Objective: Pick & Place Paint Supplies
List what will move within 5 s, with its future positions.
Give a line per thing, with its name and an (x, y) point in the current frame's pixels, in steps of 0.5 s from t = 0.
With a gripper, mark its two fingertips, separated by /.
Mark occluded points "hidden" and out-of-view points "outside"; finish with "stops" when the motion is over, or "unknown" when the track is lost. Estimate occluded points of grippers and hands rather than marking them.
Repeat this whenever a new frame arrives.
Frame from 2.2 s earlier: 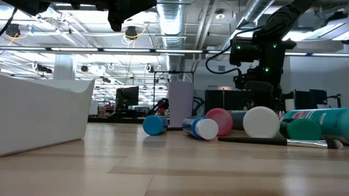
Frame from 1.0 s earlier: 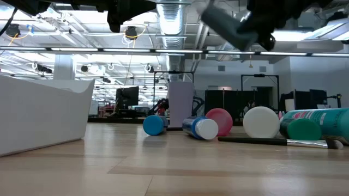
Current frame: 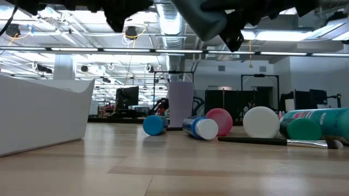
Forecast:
gray paint bottle: (195, 8) (178, 5) (162, 13) (150, 20) (149, 18) (148, 20) (149, 21) (136, 19) (96, 18) (63, 32) (60, 48)
robot's left gripper: (154, 10)/outside (141, 2)/outside (145, 10)/outside (146, 10)/outside (148, 13)/outside (159, 17)/outside (159, 13)/outside (147, 26)/(144, 10) outside (97, 30)/(94, 13) (95, 39)/(94, 24)
robot's right gripper: (201, 9)/(198, 27) outside/(176, 21) (170, 26)/(171, 42) (159, 28)/(161, 44) (156, 28)/(159, 44) (155, 28)/(158, 42) (158, 33)/(160, 47) (160, 29)/(162, 48) (168, 38)/(169, 61) (169, 47)/(171, 68) (169, 47)/(171, 68)

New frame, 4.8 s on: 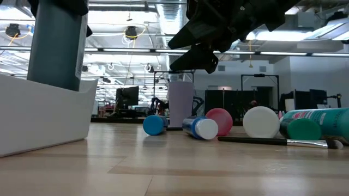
gray paint bottle: (58, 46) (63, 50) (68, 54) (41, 54) (15, 54) hidden hidden hidden hidden hidden hidden
robot's left gripper: (93, 34)/(90, 17) (92, 53)/(91, 41) (95, 60)/(95, 48) (90, 68)/(89, 57) (54, 46)/(35, 20) (24, 24)/outside (20, 30)/outside (1, 39)/outside outside outside (131, 4)/outside
robot's right gripper: (169, 47)/(171, 68) (169, 47)/(171, 68) (169, 48)/(170, 68) (169, 48)/(170, 68) (170, 50)/(171, 69) (170, 54)/(171, 73) (169, 53)/(171, 72) (169, 53)/(171, 72) (169, 53)/(171, 72) (182, 67)/(182, 81) (206, 61)/(204, 76)

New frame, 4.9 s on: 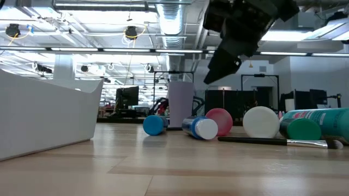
small light blue paint bottle: (155, 125) (155, 125) (155, 125) (155, 125) (155, 125) (155, 125) (149, 125) (134, 124) (144, 124) (151, 125) (147, 124)
small blue paint bottle with white cap: (200, 128) (200, 128) (200, 128) (200, 128) (200, 128) (196, 128) (190, 127) stops
pink paint bottle: (218, 122) (218, 122) (218, 122) (218, 122) (218, 122) (214, 121) (184, 120) (184, 120) (188, 120) (191, 120) (185, 120)
robot's left gripper: outside (129, 18)/outside (125, 38)/(118, 9) (125, 38)/(118, 9) (125, 35)/(118, 4) (129, 37)/(124, 8) (130, 34)/(125, 5) stops
robot's right gripper: (208, 68)/(205, 81) (211, 80)/(218, 92) (220, 91)/(235, 104) (218, 84)/(232, 101) (217, 86)/(236, 102) (206, 109)/(228, 122) (199, 121)/(221, 132) (176, 72)/(187, 90) (186, 82)/(203, 95) (189, 87)/(213, 98) (174, 103)/(198, 114)

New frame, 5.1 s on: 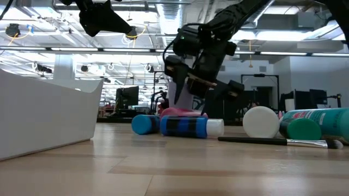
lavender cup: (181, 105) (179, 105) (179, 105) (179, 105) (180, 104) (181, 106) (173, 111) (164, 112) (158, 113) (159, 113) (169, 113)
pink paint bottle: (184, 120) (195, 120) (218, 121) (252, 122) (262, 123) stops
white paint bottle: (261, 123) (261, 123) (268, 123) (301, 124) (328, 124) (338, 124) stops
small green paint bottle: (300, 130) (300, 130) (308, 130) (338, 132) hidden hidden hidden hidden hidden hidden hidden
large teal paint bottle: (321, 124) (321, 124) (324, 124) (336, 123) hidden hidden hidden hidden hidden hidden hidden
robot's left gripper: (132, 32)/(125, 3) (133, 30)/(126, 1) (133, 30)/(127, 0) (133, 30)/outside (133, 29)/outside (134, 29)/outside (134, 29)/outside (134, 29)/outside (134, 29)/outside (134, 29)/outside (112, 42)/(110, 30)
robot's right gripper: (176, 104)/(200, 114) (182, 109)/(206, 118) (214, 117)/(240, 120) (232, 122)/(251, 124) (240, 123)/(253, 124) (267, 123)/(259, 123) (259, 125)/(253, 124) (259, 125)/(253, 125) (247, 113)/(244, 114) (181, 52)/(191, 59) (183, 90)/(193, 90)

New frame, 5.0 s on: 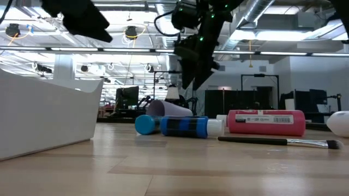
lavender cup: (169, 113) (182, 112) (180, 112) (178, 112) (176, 112) (175, 112) (178, 112) (180, 112) (179, 112) (176, 113) (172, 113)
robot's left gripper: (112, 42)/(110, 30) (99, 44)/(100, 34) (101, 42)/(102, 32) stops
robot's right gripper: (183, 90)/(193, 90) (172, 73)/(181, 70) (173, 92)/(186, 84) (162, 95)/(177, 87) (157, 97)/(172, 90) (161, 99)/(176, 92) (171, 100)/(185, 92) (169, 100)/(184, 93) (169, 103)/(184, 96) (174, 115)/(188, 106) (178, 120)/(191, 111)

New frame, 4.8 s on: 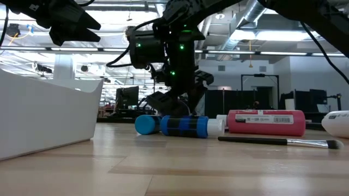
lavender cup: (172, 113) (171, 113) (170, 111) (173, 85) (175, 59) (169, 53) (173, 60) (185, 77) (192, 87) (197, 91) (201, 95)
robot's right gripper: (177, 120)/(191, 111) (183, 116)/(187, 113) (188, 113)/(189, 113) (188, 86)/(188, 86) (195, 58)/(195, 58) (190, 47)/(190, 47) (195, 50)/(195, 50) (207, 58)/(207, 58) (209, 73)/(209, 73) (215, 79)/(215, 79) (215, 78)/(215, 78)

